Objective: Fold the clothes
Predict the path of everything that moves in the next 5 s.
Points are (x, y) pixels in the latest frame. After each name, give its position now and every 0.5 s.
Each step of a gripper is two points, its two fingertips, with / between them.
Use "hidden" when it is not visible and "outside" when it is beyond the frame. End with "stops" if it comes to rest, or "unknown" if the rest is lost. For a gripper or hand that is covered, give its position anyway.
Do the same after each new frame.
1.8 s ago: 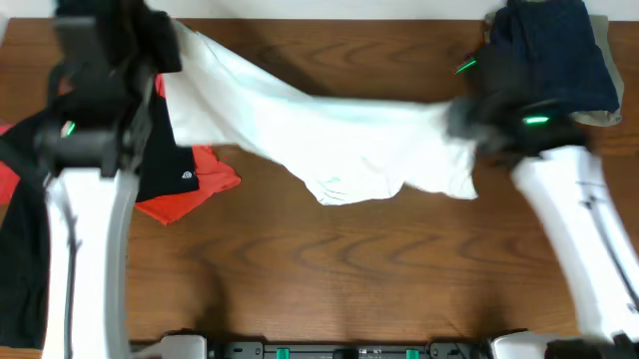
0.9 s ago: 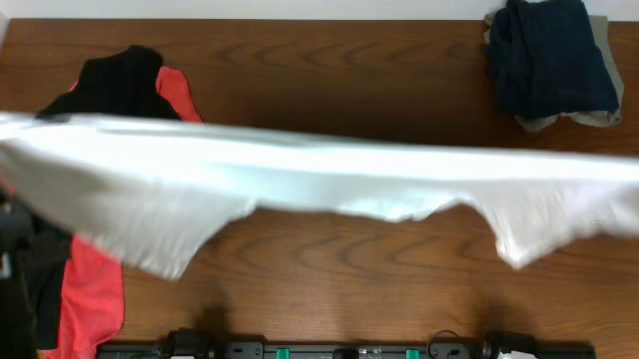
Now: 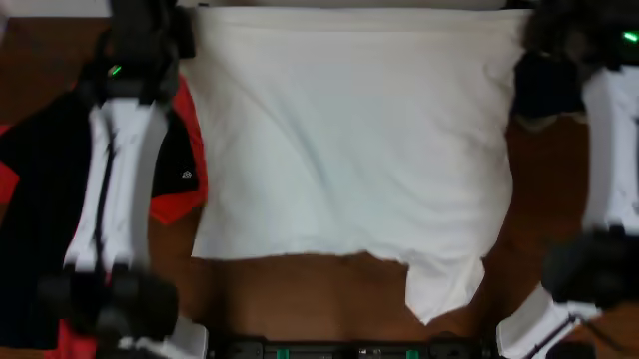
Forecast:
white T-shirt with black print: (351, 142) (351, 120) (354, 150) (354, 150) (354, 150) (354, 150) (354, 150) (354, 150) (354, 151) (353, 160) (355, 157)
left gripper: (186, 22)/(190, 28) (210, 18)/(213, 24) (209, 82)/(212, 87) (202, 79)/(206, 96) (196, 77)/(201, 106) (195, 103)/(204, 132) (201, 190)/(222, 177) (206, 212)/(230, 192) (208, 215)/(230, 199) (208, 216)/(215, 209) (207, 198)/(212, 192)
right gripper: (525, 28)/(525, 36) (475, 27)/(474, 34) (471, 78)/(470, 85) (480, 77)/(477, 93) (488, 76)/(483, 101) (488, 97)/(481, 129) (448, 146)/(442, 177) (439, 157)/(434, 188) (439, 162)/(435, 190) (438, 169)/(432, 197) (419, 195)/(415, 226)

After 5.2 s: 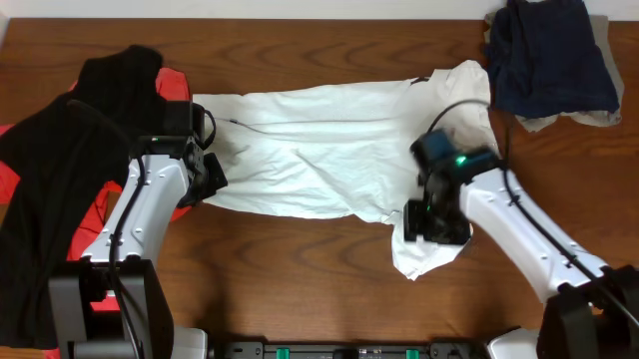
white T-shirt with black print: (355, 157) (355, 157) (360, 162) (362, 164) (354, 152) (364, 138) stops
left gripper: (207, 190)/(212, 185) (207, 190)/(212, 185) (206, 190)/(211, 185) (205, 182)/(210, 177) (207, 160)/(211, 155) (209, 132)/(212, 127) (221, 112)/(227, 125) (226, 85)/(229, 110) (228, 87)/(228, 115) (233, 100)/(231, 126) (238, 103)/(234, 130)
right gripper: (411, 205)/(408, 237) (415, 227)/(409, 257) (426, 247)/(423, 258) (442, 237)/(439, 244) (463, 183)/(460, 190) (467, 136)/(465, 143) (460, 121)/(457, 133) (465, 97)/(460, 119) (468, 86)/(462, 117) (466, 87)/(461, 120) (465, 88)/(460, 122)

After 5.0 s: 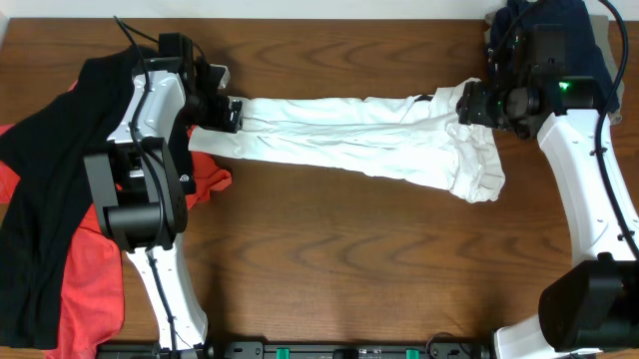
white T-shirt with black print: (363, 139) (363, 139) (355, 138) (361, 136) (366, 136) (371, 136) (374, 137) (374, 137) (374, 137) (381, 139) (414, 143)
left gripper: (238, 103)/(234, 130) (223, 114)/(222, 123) (216, 114)/(215, 121) (272, 112)/(269, 119) (319, 114)/(313, 124) (354, 121)/(341, 140) (368, 117)/(352, 142) (354, 109)/(337, 136) (341, 104)/(324, 132) (304, 91)/(292, 121) (249, 77)/(242, 109)
right gripper: (465, 88)/(460, 122) (465, 88)/(460, 122) (465, 88)/(460, 122) (466, 89)/(461, 123) (466, 91)/(461, 125) (467, 94)/(462, 127) (464, 99)/(458, 132) (451, 110)/(443, 141) (435, 124)/(429, 148) (450, 139)/(448, 147) (476, 135)/(474, 142)

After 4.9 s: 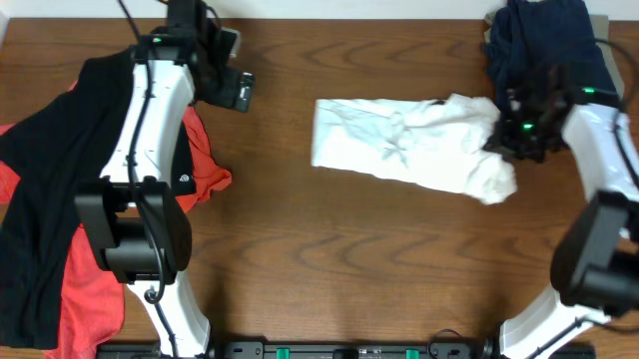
white T-shirt with black print: (416, 144) (402, 139) (391, 135) (389, 136) (387, 136) (386, 136) (374, 143) (341, 170) (347, 162) (347, 160) (337, 151)
left gripper: (251, 78)/(244, 109) (244, 76)/(238, 108) (239, 75)/(233, 108) (239, 74)/(233, 107) (239, 73)/(233, 107) (239, 73)/(233, 107) (239, 73)/(233, 107) (239, 73)/(233, 107) (234, 72)/(229, 106) (214, 68)/(210, 102) (193, 66)/(192, 101)
right gripper: (491, 138)/(488, 145) (417, 125)/(417, 132) (360, 116)/(363, 125) (371, 120)/(378, 135) (383, 124)/(392, 145) (388, 130)/(396, 149) (370, 137)/(374, 143) (320, 166)/(326, 176) (356, 106)/(364, 130) (351, 109)/(354, 121) (316, 87)/(322, 103)

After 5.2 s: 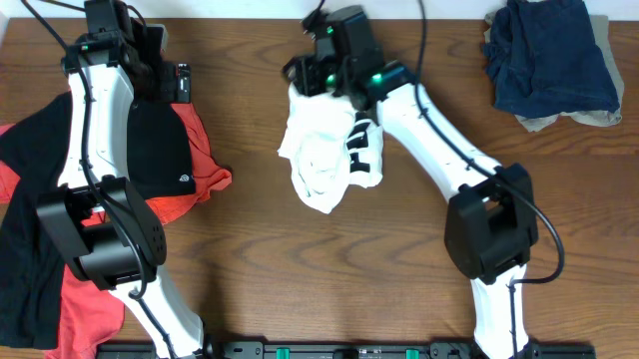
white T-shirt with black print: (329, 146) (329, 146) (329, 146) (329, 146) (328, 148) (320, 155) (313, 152) (307, 150) (307, 150) (306, 149) (299, 157)
right gripper: (294, 72)/(304, 94) (303, 93)/(313, 116) (313, 114)/(323, 139) (318, 130)/(326, 149) (309, 134)/(314, 146) (274, 129)/(281, 144) (274, 149)/(285, 168) (274, 170)/(290, 191) (279, 175)/(294, 194) (280, 177)/(287, 186) (285, 167)/(294, 187)

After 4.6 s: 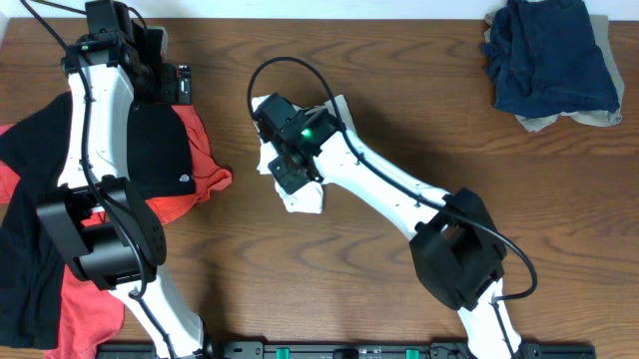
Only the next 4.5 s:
white T-shirt with black print: (306, 149) (297, 159) (294, 163) (300, 161) (323, 141) (335, 129) (335, 129) (343, 122) (356, 111) (414, 61)
right gripper: (280, 177)/(286, 184) (287, 165)/(296, 188) (305, 167)/(313, 192) (334, 164)/(338, 178) (374, 109)/(371, 125) (361, 79)/(357, 103) (336, 108)/(341, 130) (348, 121)/(357, 137) (376, 112)/(379, 122) (430, 55)/(438, 71)

